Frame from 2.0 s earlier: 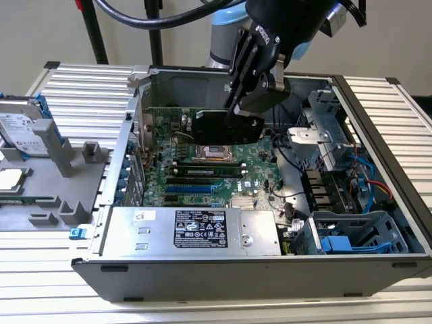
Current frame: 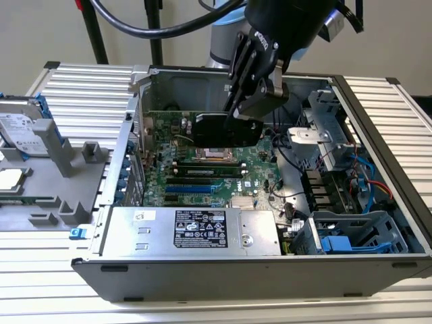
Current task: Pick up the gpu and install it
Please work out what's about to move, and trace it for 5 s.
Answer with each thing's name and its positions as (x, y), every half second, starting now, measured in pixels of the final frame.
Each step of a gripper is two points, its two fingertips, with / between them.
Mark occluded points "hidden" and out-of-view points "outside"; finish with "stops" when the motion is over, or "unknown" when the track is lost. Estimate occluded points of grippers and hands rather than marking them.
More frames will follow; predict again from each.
gripper: (228, 121)/(228, 121) (228, 122)/(228, 122) (228, 123)/(228, 123) (228, 123)/(228, 123) (228, 124)/(228, 124) (228, 125)/(228, 125) (228, 126)/(228, 126) (227, 128)/(227, 128) stops

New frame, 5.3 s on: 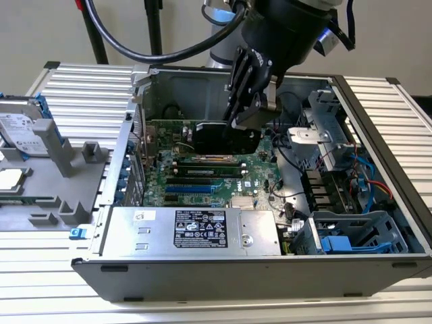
graphics card with black cooler: (202, 137) (202, 138) (202, 138) (202, 140) (202, 141) (202, 142) (202, 143) stops
gripper: (227, 130)/(227, 130) (227, 131)/(227, 131) (227, 132)/(227, 132) (227, 132)/(227, 132) (226, 135)/(226, 135) (226, 136)/(226, 136) (226, 137)/(226, 137) stops

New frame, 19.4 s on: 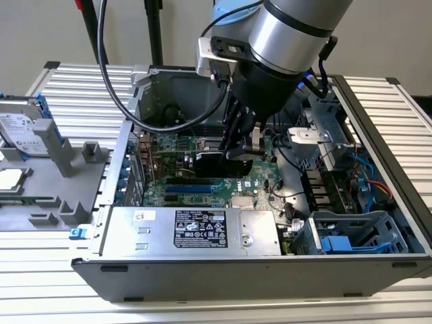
graphics card with black cooler: (200, 165) (200, 165) (200, 164) (200, 164) (199, 165) (198, 166) (196, 167) (193, 168) (191, 169) (189, 170) (187, 171)
gripper: (223, 158)/(223, 158) (223, 158)/(223, 158) (223, 158)/(223, 158) (223, 158)/(223, 158) (222, 160)/(222, 160) (219, 162)/(219, 162) (214, 164)/(214, 164) (212, 163)/(212, 163) (210, 165)/(210, 165) (207, 167)/(207, 167) (204, 168)/(204, 168)

